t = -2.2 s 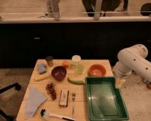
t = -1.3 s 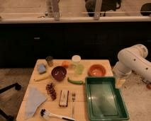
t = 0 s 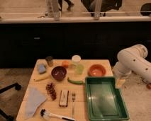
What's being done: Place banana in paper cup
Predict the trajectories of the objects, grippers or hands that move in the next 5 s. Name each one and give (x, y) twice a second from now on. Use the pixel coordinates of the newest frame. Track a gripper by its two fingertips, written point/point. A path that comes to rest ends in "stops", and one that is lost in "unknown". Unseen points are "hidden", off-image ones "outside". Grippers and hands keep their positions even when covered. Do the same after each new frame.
robot's right gripper: (117, 88)/(112, 71) (110, 89)/(103, 71) (103, 88)/(95, 71) (96, 88)/(87, 71) (90, 88)/(80, 72) (90, 88)/(81, 72) (85, 88)/(76, 73) (75, 85)/(65, 71) (68, 85)/(60, 70) (66, 85)/(59, 70) (65, 85)/(58, 71)

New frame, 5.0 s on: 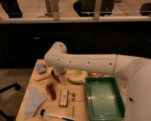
robot's right gripper: (65, 85)/(58, 71) (55, 85)/(47, 71) (48, 84)/(42, 70) (42, 85)/(36, 71) (39, 85)/(34, 72) (40, 85)/(34, 72) (40, 86)/(36, 73) (42, 84)/(38, 71) (42, 84)/(38, 72) (42, 85)/(38, 74) (42, 85)/(39, 75)

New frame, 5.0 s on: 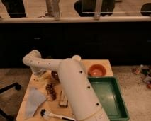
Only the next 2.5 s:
robot's right gripper: (42, 85)/(39, 75) (43, 86)/(39, 75) (43, 86)/(39, 75) (43, 86)/(40, 75) (42, 83)/(40, 79) (41, 81)/(41, 80)

